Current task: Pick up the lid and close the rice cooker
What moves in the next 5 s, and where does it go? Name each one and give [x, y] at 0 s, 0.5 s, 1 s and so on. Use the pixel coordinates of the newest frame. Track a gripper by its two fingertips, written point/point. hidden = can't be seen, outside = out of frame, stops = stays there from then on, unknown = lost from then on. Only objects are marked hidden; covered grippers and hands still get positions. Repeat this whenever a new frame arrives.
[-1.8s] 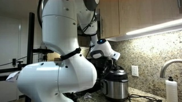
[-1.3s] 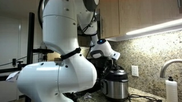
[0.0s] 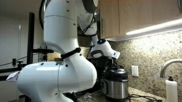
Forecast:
black rice cooker lid: [115, 73] [116, 73] [116, 73] [116, 73] [116, 73] [116, 72] [117, 71] [117, 70] [118, 69] [118, 67] [115, 70]
gripper: [117, 66]/[117, 66] [118, 67]/[118, 66] [118, 67]/[118, 67] [118, 67]/[118, 67] [117, 67]/[117, 67] [118, 66]/[118, 66] [119, 65]/[119, 65] [118, 64]/[118, 64] [119, 64]/[119, 64] [120, 61]/[120, 61] [115, 64]/[115, 64]

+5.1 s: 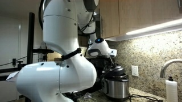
black rice cooker lid: [114, 71] [120, 68] [120, 67] [117, 67] [115, 65] [115, 65] [118, 67] [120, 68] [119, 70] [117, 72] [115, 74]
gripper: [113, 65]/[113, 65] [118, 62]/[118, 61] [116, 64]/[116, 64] [115, 62]/[115, 62] [115, 58]/[115, 58] [113, 59]/[113, 59] [119, 60]/[119, 60] [120, 63]/[120, 63] [119, 66]/[119, 65] [117, 67]/[117, 67] [113, 67]/[113, 67]

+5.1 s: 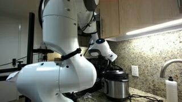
gripper: [114, 67]/[114, 67] [117, 67]/[117, 67] [119, 67]/[119, 67] [118, 67]/[118, 67] [115, 67]/[115, 67] [117, 67]/[117, 67] [120, 67]/[120, 67] [119, 67]/[119, 67] stops

